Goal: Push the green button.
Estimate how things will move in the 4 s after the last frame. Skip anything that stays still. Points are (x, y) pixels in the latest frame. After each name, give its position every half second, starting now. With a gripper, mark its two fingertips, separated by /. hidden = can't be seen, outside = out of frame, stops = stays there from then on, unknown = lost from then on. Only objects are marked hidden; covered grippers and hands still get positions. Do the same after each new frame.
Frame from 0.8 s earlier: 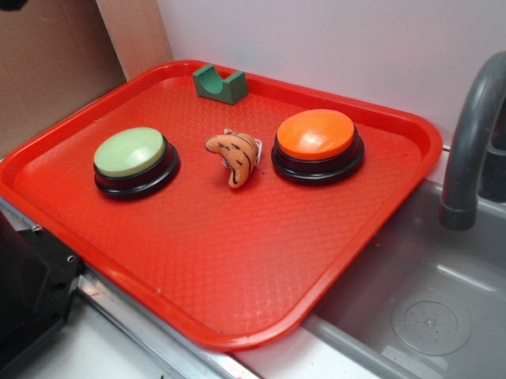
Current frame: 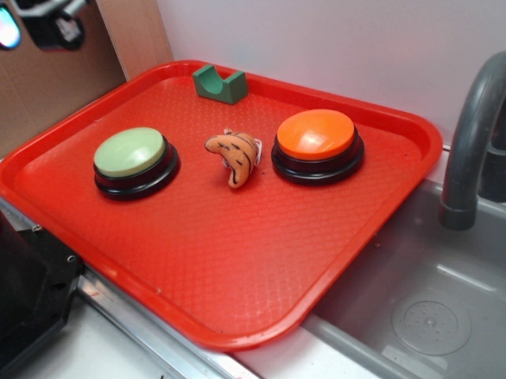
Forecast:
robot's right gripper: (20, 41)/(70, 42) (80, 106)/(138, 108) (108, 138)/(161, 143) (103, 134)/(158, 140) (96, 121)/(151, 123) (108, 145)/(162, 150) (116, 144)/(168, 147) (98, 106)/(151, 104) (88, 79)/(142, 75)

